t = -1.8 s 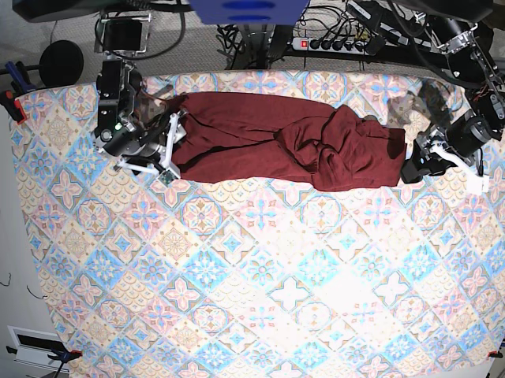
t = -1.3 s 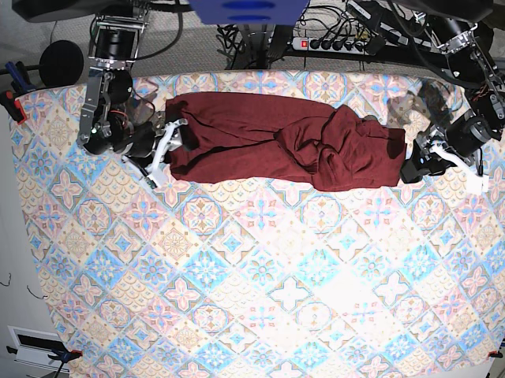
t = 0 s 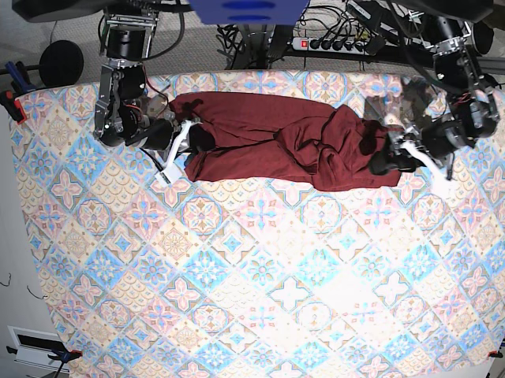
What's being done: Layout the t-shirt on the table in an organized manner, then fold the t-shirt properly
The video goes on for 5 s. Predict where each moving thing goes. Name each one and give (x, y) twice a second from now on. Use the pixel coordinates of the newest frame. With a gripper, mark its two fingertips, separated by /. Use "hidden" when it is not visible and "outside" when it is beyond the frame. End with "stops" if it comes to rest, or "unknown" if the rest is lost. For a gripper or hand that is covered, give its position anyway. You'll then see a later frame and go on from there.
maroon t-shirt: (284, 143) (285, 142) (285, 142) (288, 142) (306, 146) (327, 150) (340, 149) (347, 148) (351, 151) stops
robot's left gripper: (394, 160)/(369, 160) (339, 157)/(317, 155) (283, 153)/(271, 150) (391, 171)/(379, 166) (441, 159)/(426, 156) (437, 145)/(436, 145) (440, 135)/(439, 135) (437, 130)/(436, 130) (431, 129)/(431, 129) (425, 127)/(425, 127) (423, 127)/(422, 127)
robot's right gripper: (211, 131)/(208, 132) (210, 130)/(209, 131) (209, 130)/(207, 131) (206, 140)/(204, 141) (226, 153)/(224, 154) (280, 171)/(278, 173) (333, 163)/(333, 166) (349, 172)/(348, 174) (361, 184)/(360, 186) (380, 180)/(379, 182) (380, 188)/(375, 204)

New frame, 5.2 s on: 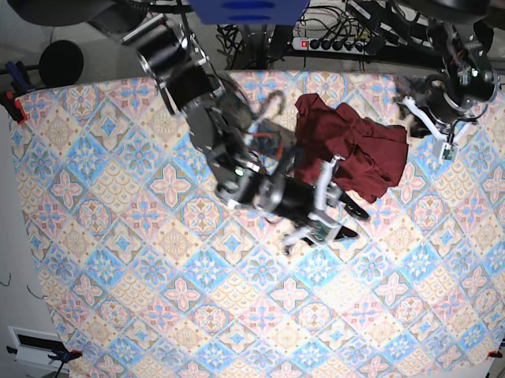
maroon t-shirt: (350, 150) (350, 150) (350, 150) (350, 150) (350, 150) (350, 150) (353, 149) (371, 148) (364, 146) stops
robot's left gripper: (409, 126)/(408, 125) (376, 144)/(353, 138) (321, 180)/(294, 174) (332, 169)/(305, 169) (329, 168)/(302, 169) (324, 165)/(322, 165) (379, 146)/(377, 147) (434, 135)/(432, 136) (425, 122)/(410, 130) (415, 117)/(413, 118) (384, 110)/(384, 110)
robot's right gripper: (357, 209)/(348, 224) (274, 211)/(263, 224) (268, 198)/(257, 209) (258, 206)/(247, 217) (258, 207)/(247, 218) (260, 210)/(248, 222) (260, 211)/(248, 222) (270, 198)/(259, 210) (305, 167)/(297, 182) (303, 178)/(302, 178) (312, 184)/(311, 184)

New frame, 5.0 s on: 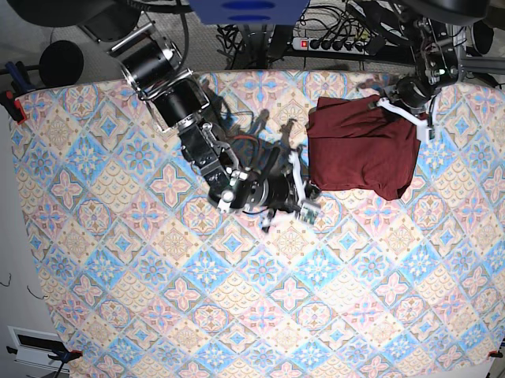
maroon t-shirt: (364, 146) (362, 158) (333, 184) (326, 195) (326, 195) (326, 195) (326, 195) (326, 195) (326, 195) (308, 197) (268, 199)
robot's left gripper: (384, 110)/(384, 110) (385, 148)/(385, 148) (345, 201)/(345, 201) (383, 203)/(383, 203) (367, 155)/(367, 155) (385, 157)/(385, 157) (428, 154)/(428, 154) (429, 152)/(429, 152) (376, 173)/(376, 173) (311, 178)/(311, 178) (268, 173)/(268, 173)
robot's right gripper: (312, 184)/(311, 184) (306, 183)/(306, 184) (277, 209)/(277, 209) (268, 210)/(268, 210) (314, 166)/(314, 167) (314, 153)/(314, 153) (337, 153)/(337, 153) (324, 150)/(324, 150) (288, 175)/(287, 175) (224, 199)/(224, 199) (195, 195)/(195, 195)

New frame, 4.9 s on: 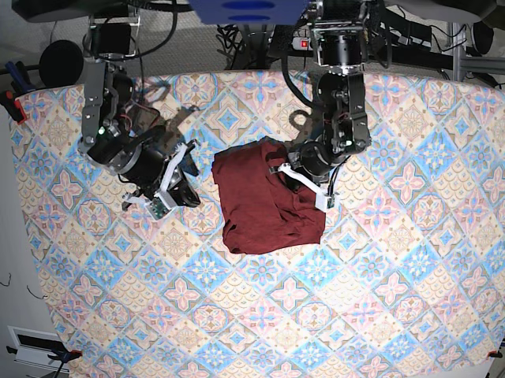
maroon t-shirt: (267, 199) (272, 200) (272, 199) (272, 197) (271, 197) (231, 203) (194, 206) (187, 206) (182, 207) (172, 208) (163, 207)
robot's left gripper: (273, 173)/(273, 173) (306, 159)/(306, 159) (384, 147)/(384, 147) (392, 147)/(392, 147) (390, 147)/(390, 147) (390, 147)/(390, 148) (389, 150)/(389, 150) (380, 155)/(380, 155) (381, 159)/(381, 159) (378, 159)/(378, 159) (373, 159)/(373, 159)
robot's right gripper: (195, 194)/(195, 194) (245, 178)/(245, 178) (299, 204)/(299, 204) (283, 207)/(283, 207) (276, 206)/(276, 206) (222, 218)/(222, 218) (196, 219)/(196, 219) (217, 199)/(217, 200) (218, 166)/(218, 166) (184, 166)/(184, 166) (169, 162)/(168, 162)

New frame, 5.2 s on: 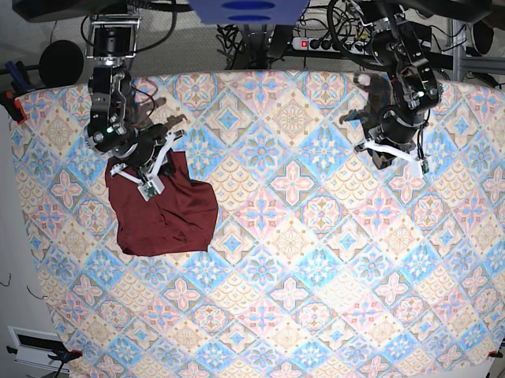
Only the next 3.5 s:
robot's left gripper: (373, 159)/(373, 159) (366, 153)/(366, 153) (369, 129)/(369, 129) (366, 92)/(366, 92) (365, 31)/(365, 31) (366, 17)/(366, 17) (345, 12)/(345, 12) (334, 20)/(334, 20)
robot's right gripper: (169, 162)/(169, 162) (187, 158)/(187, 158) (165, 125)/(165, 125) (98, 98)/(98, 98) (94, 42)/(94, 42) (124, 8)/(124, 8) outside (169, 4)/(169, 4)

